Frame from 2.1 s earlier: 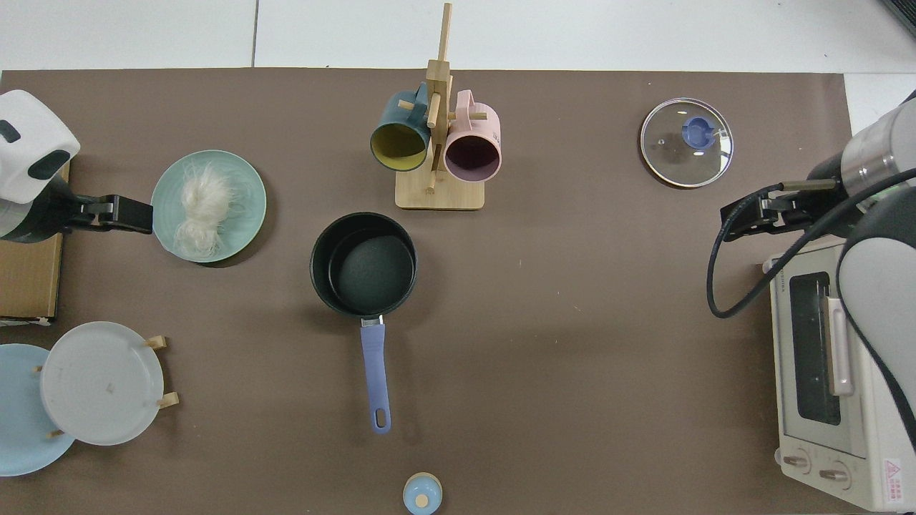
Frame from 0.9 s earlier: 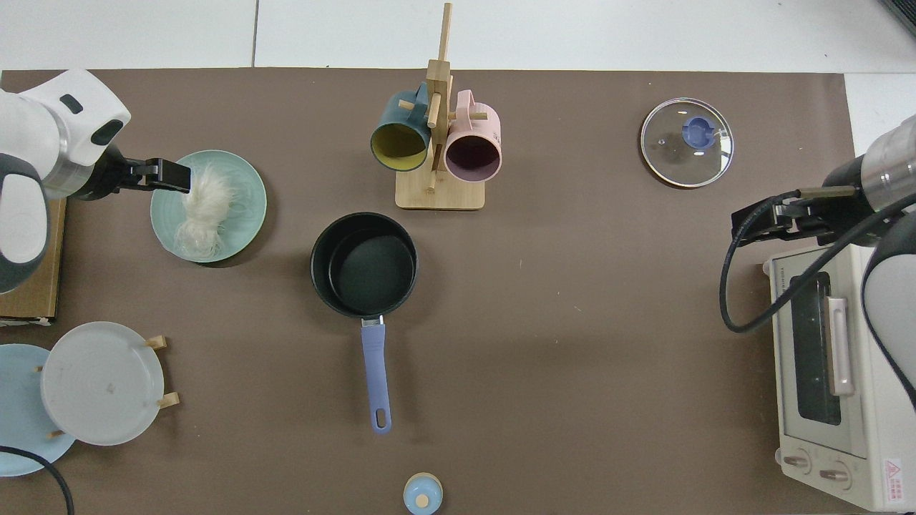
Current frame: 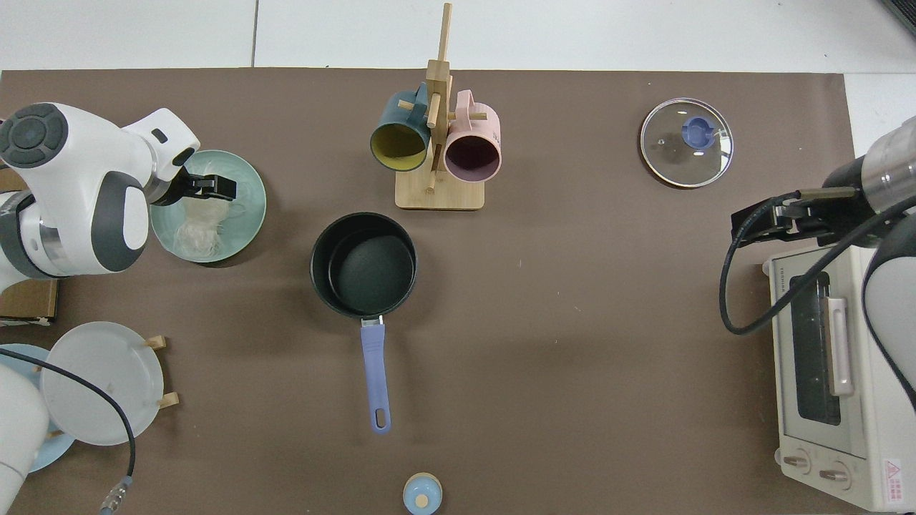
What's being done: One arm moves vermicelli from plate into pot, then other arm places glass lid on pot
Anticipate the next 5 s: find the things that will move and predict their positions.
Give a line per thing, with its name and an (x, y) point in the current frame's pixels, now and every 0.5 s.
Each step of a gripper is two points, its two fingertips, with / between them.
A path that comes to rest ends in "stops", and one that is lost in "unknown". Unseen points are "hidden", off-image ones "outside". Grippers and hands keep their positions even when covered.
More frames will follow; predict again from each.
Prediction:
white vermicelli bundle: (205, 209) (205, 209) (204, 209) (197, 208) (222, 218) (327, 253) (362, 278) (367, 275) stops
robot's left gripper: (229, 195)/(177, 194) (239, 218)/(189, 216) (224, 219)/(200, 217) (210, 207)/(189, 203) (227, 221)/(202, 215) (342, 248)/(317, 246) (373, 275)/(350, 275) (384, 278)/(363, 278) (374, 264)/(318, 265) (237, 233)/(172, 229) (156, 228)/(80, 226)
robot's right gripper: (821, 239)/(741, 240) (819, 239)/(739, 240) (829, 249)/(747, 251) (831, 250)/(749, 251) (831, 247)/(749, 248) (794, 180)/(722, 179) (751, 147)/(690, 144) (754, 125)/(700, 125) (747, 128)/(695, 129) (715, 127)/(665, 130) (726, 131)/(676, 132)

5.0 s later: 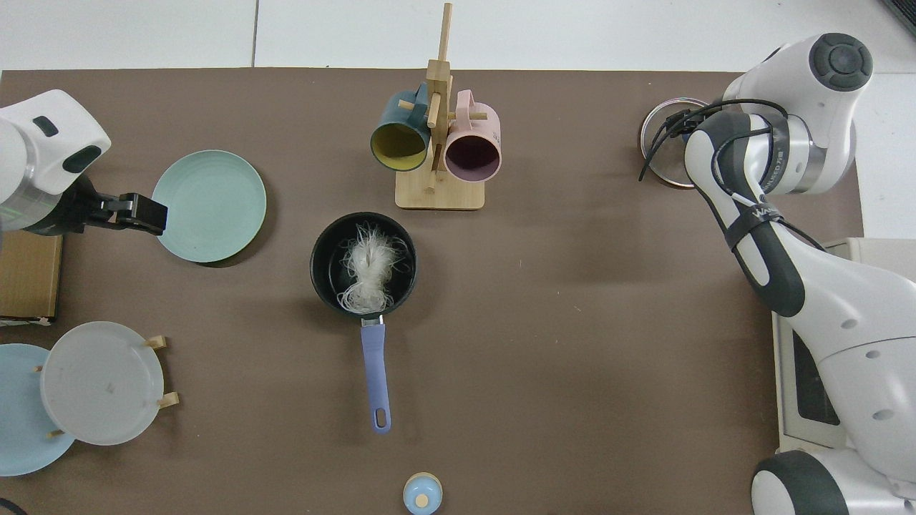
glass lid with blue knob: (686, 142) (686, 142) (694, 128) (751, 146) (685, 216) (531, 275) hidden (357, 262) stops
robot's left gripper: (156, 228)/(81, 226) (164, 230)/(88, 224) (132, 238)/(55, 230) (143, 241)/(68, 234) stops
robot's right gripper: (726, 131)/(676, 132) (712, 135)/(681, 136) (720, 120)/(687, 121) (796, 131)/(753, 132) (725, 207)/(676, 205) (532, 273)/(483, 273) (420, 253)/(377, 256) (364, 255)/(325, 260) (378, 250)/(340, 257) (373, 258)/(337, 266) (376, 257)/(342, 267)

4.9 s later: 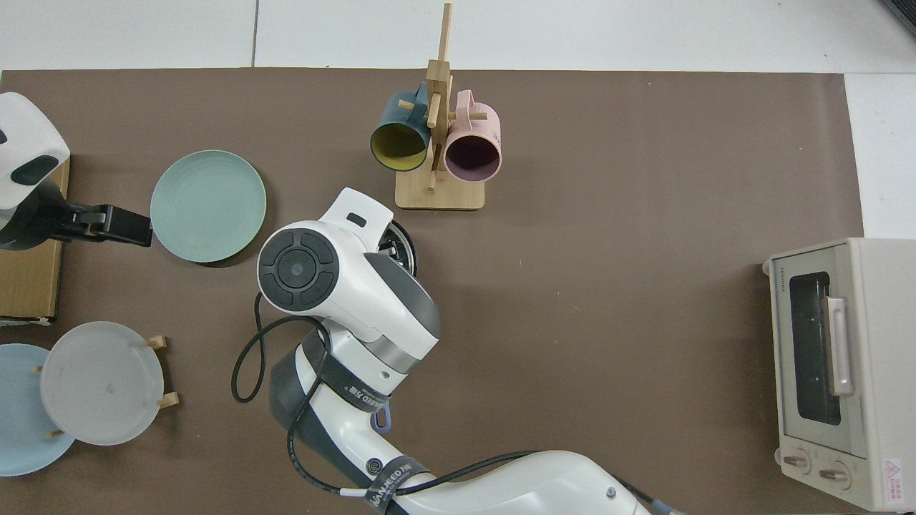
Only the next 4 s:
robot's right gripper: (376, 257)/(341, 267) (380, 253)/(346, 264) (380, 253)/(346, 264) (393, 242)/(337, 258) (616, 185)/(537, 183) (780, 202)/(701, 199) (816, 230)/(743, 224) (828, 238)/(759, 231) (829, 224)/(758, 217)

